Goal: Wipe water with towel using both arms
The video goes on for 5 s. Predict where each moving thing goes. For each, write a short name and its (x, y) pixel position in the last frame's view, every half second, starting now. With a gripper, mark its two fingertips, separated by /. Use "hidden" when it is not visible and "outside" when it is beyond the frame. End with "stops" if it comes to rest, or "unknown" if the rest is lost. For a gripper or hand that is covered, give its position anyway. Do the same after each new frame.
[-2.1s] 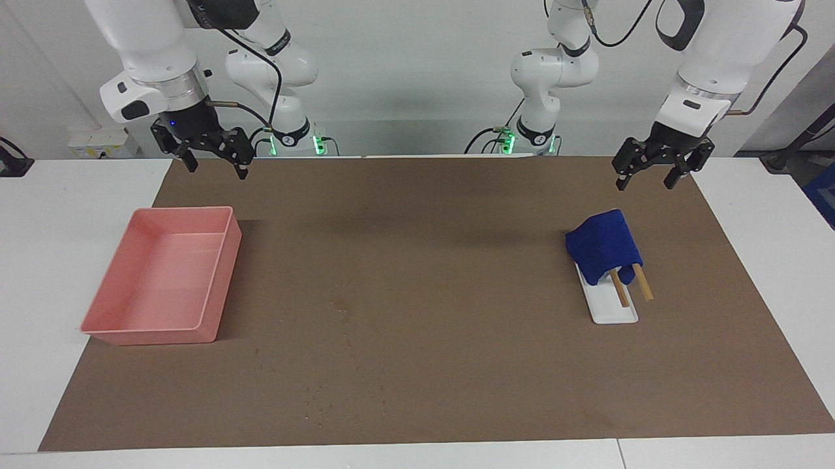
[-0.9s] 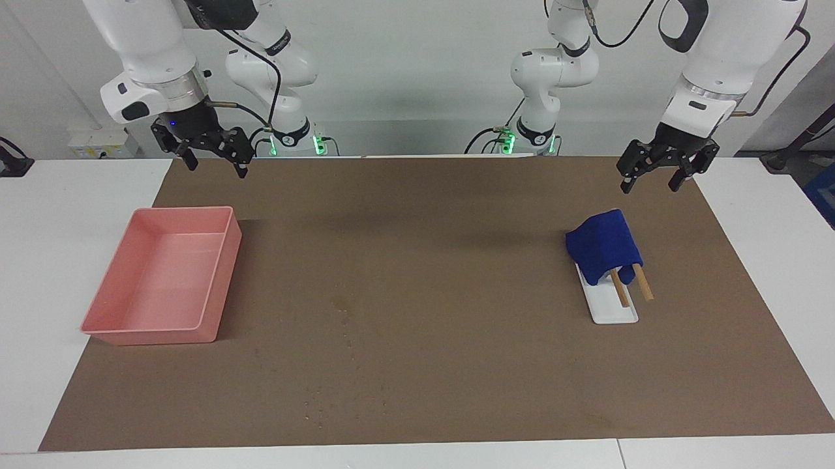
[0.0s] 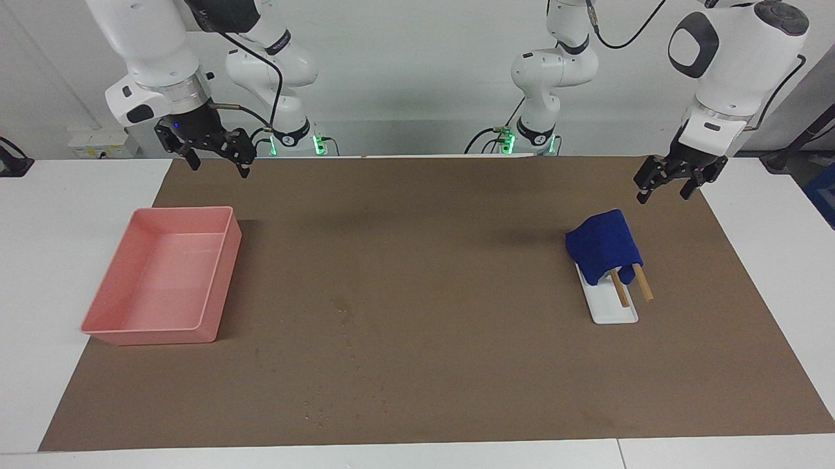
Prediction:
robot's left gripper: (644, 201)/(684, 196) (631, 221)/(669, 216) (610, 230)/(646, 227) (607, 232)/(637, 229) (614, 233)/(628, 231) (618, 232)/(626, 231) (617, 232)/(634, 230) (613, 230)/(642, 228) (619, 233)/(634, 231) (617, 235)/(631, 234) (625, 233)/(628, 233)

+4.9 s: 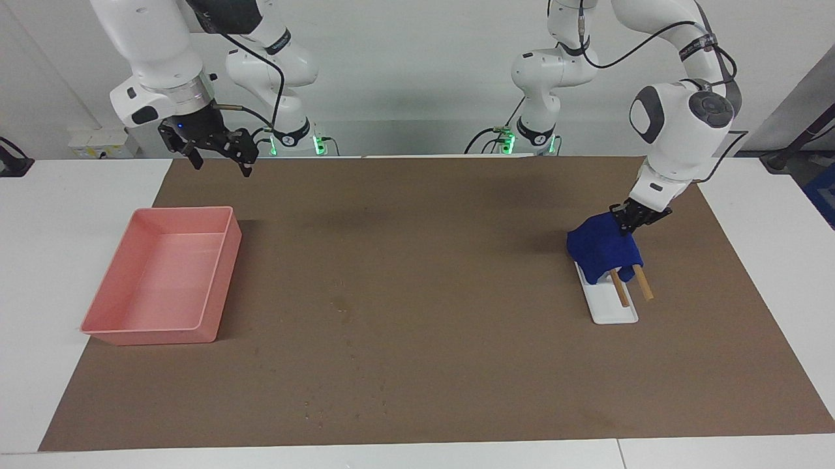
blue towel: (604, 246) (605, 245) (592, 241) (550, 236) (471, 228) (422, 219) (404, 211) (387, 210) (380, 210) (378, 211) (374, 217)
robot's left gripper: (625, 234)/(628, 233) (626, 229)/(629, 229) (602, 222)/(604, 222) (545, 214)/(547, 213) (470, 203)/(471, 202) (422, 196)/(423, 194) (392, 187)/(393, 186) (388, 188)/(388, 187) (385, 187)/(385, 186) stops
robot's right gripper: (202, 166)/(247, 173) (202, 166)/(247, 173) (206, 169)/(251, 177) (254, 167)/(289, 182) (317, 172)/(333, 196) (363, 173)/(368, 202) (371, 169)/(371, 202) (362, 163)/(363, 198) (368, 169)/(365, 202) (371, 186)/(369, 199) (370, 193)/(370, 198)

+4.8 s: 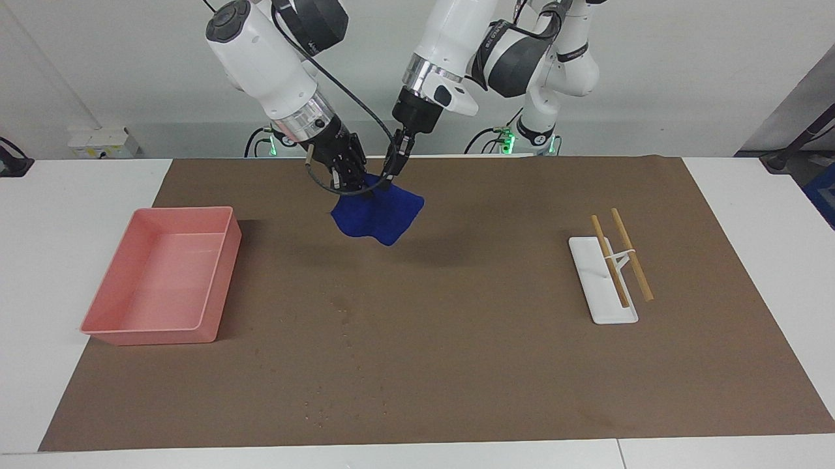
blue towel: (377, 210) (369, 227) (356, 297) (344, 356) (344, 348) (343, 322) (337, 299) (333, 277) (339, 250) (341, 231) (308, 220)
robot's left gripper: (382, 189)/(382, 187) (383, 192)/(390, 178) (454, 209)/(478, 192) (557, 202)/(590, 190) (602, 190)/(643, 185) (618, 189)/(661, 183) (643, 185)/(686, 181) (638, 188)/(681, 185) (636, 189)/(678, 186) (628, 190)/(671, 189) (627, 191)/(670, 189)
robot's right gripper: (370, 190)/(369, 196) (365, 206)/(364, 211) (351, 277)/(350, 281) (331, 351)/(331, 355) (345, 330)/(346, 334) (340, 291)/(341, 295) (327, 276)/(329, 280) (332, 252)/(334, 255) (335, 226)/(338, 230) (338, 205)/(341, 209) (303, 201)/(306, 204)

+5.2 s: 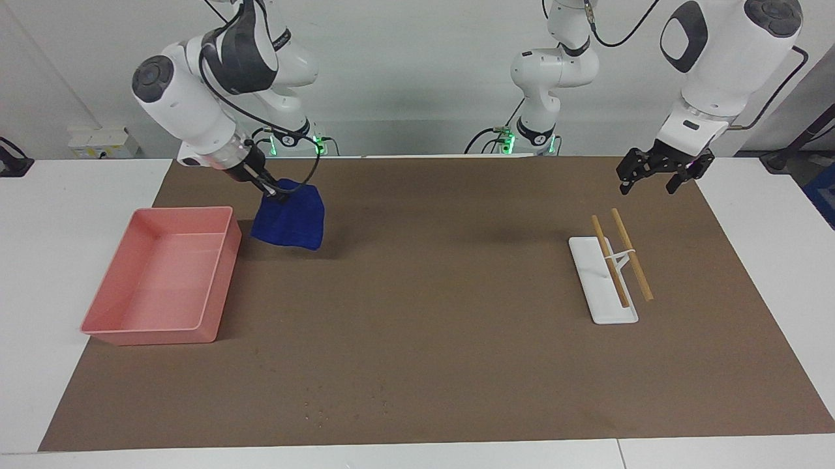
blue towel: (290, 216) (191, 229) (181, 254) (185, 264) (189, 258) stops
robot's right gripper: (272, 197)/(275, 200) (184, 209)/(188, 211) (159, 233)/(164, 235) (184, 248)/(189, 250) (185, 235)/(196, 239) (155, 226)/(188, 238) (127, 188)/(171, 199) (178, 175)/(226, 183) (168, 171)/(216, 179) (165, 160)/(213, 169) (165, 159)/(212, 167)

